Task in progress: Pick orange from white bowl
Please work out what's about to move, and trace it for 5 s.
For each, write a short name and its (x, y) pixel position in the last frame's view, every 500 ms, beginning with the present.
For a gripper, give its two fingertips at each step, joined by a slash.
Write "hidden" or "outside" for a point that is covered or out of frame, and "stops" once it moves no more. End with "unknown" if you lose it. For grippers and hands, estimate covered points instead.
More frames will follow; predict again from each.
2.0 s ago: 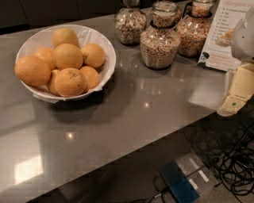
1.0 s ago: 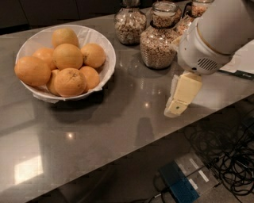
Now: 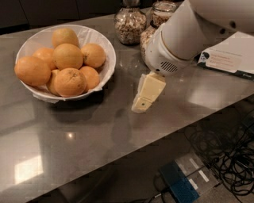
robot gripper with cream fingers: (136, 110)/(144, 46) (119, 108)/(129, 45) (111, 109)/(124, 48) (88, 108)/(107, 51) (76, 107)/(102, 53) (73, 108)/(99, 54) (67, 109)/(94, 57) (60, 105)/(86, 60) (57, 102)/(83, 62) (56, 100)/(82, 64) (58, 97)/(81, 66)

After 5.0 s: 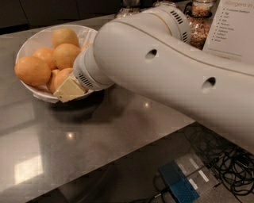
robot gripper with cream fingers: (58, 97)/(81, 66) (66, 86)/(77, 73) (71, 79)/(75, 76) (69, 82)/(76, 74) (67, 85)/(77, 73) (67, 85)/(77, 72) (65, 86)/(77, 71) (63, 89)/(79, 70) (61, 93)/(80, 68) (57, 96)/(81, 65) (54, 100)/(82, 61)

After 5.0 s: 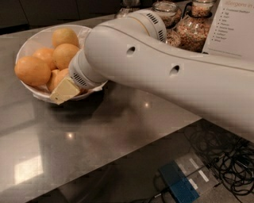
robot gripper with cream fingers: (54, 100)/(82, 61) (57, 97)/(81, 65) (60, 94)/(81, 69) (61, 94)/(81, 70) (61, 94)/(81, 70) (61, 93)/(81, 69) (62, 92)/(81, 69) (68, 51)/(75, 44) (66, 43)/(73, 37) (63, 42)/(74, 30) (58, 56)/(81, 26)

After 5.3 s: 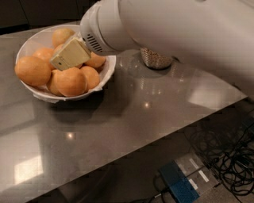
robot gripper with cream fingers: (54, 65)/(85, 23) (59, 66)/(84, 29) (65, 69)/(83, 37) (64, 76)/(86, 39) (63, 79)/(87, 39) (63, 86)/(86, 51) (60, 88)/(84, 54) (56, 89)/(81, 53) (55, 92)/(80, 57) (56, 96)/(81, 62) (57, 96)/(81, 67)

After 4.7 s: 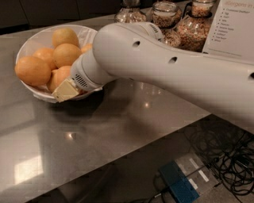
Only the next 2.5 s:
orange: (71, 81) (71, 81) (71, 81) (70, 76) (69, 71) (69, 68)
robot gripper with cream fingers: (56, 98)/(81, 63) (58, 95)/(80, 67) (59, 94)/(80, 69) (59, 89)/(80, 64) (59, 84)/(79, 59) (59, 81)/(79, 56)

